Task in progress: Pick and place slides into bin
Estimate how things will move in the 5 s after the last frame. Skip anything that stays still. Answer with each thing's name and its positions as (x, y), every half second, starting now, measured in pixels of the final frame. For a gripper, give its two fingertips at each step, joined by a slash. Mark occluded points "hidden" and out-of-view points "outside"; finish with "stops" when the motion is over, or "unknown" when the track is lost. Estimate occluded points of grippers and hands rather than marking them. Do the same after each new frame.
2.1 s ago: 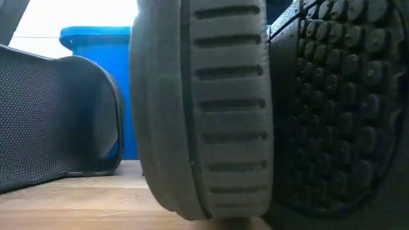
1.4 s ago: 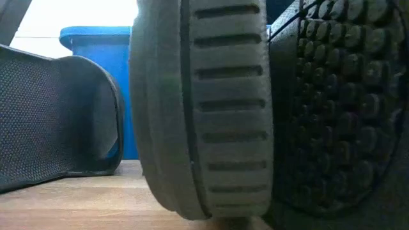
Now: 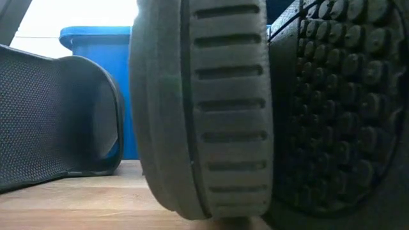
blue plastic bin: (175, 93) (175, 93) (175, 93) (175, 93) (175, 93) (178, 92) (182, 92) (186, 91) stops

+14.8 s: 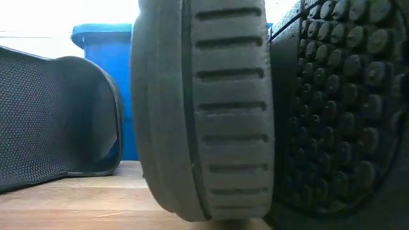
robot gripper: outside outside outside (251, 26)/(259, 31) outside (224, 48)/(236, 54) (222, 52)/(235, 58) (217, 57)/(230, 64) (217, 57)/(230, 64) (214, 56)/(233, 65) (216, 53)/(235, 62)

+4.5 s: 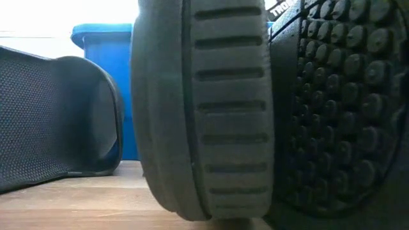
robot gripper: (214, 56)/(233, 65) (216, 53)/(235, 62) (227, 38)/(246, 47) (240, 22)/(259, 32) outside outside outside outside outside outside outside

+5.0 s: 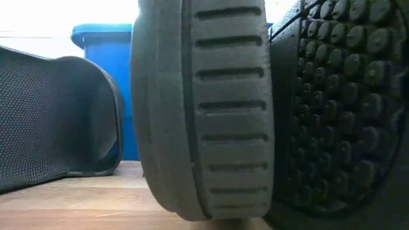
purple slide sandal: hidden hidden hidden hidden hidden hidden hidden (282, 15) (288, 22) hidden hidden

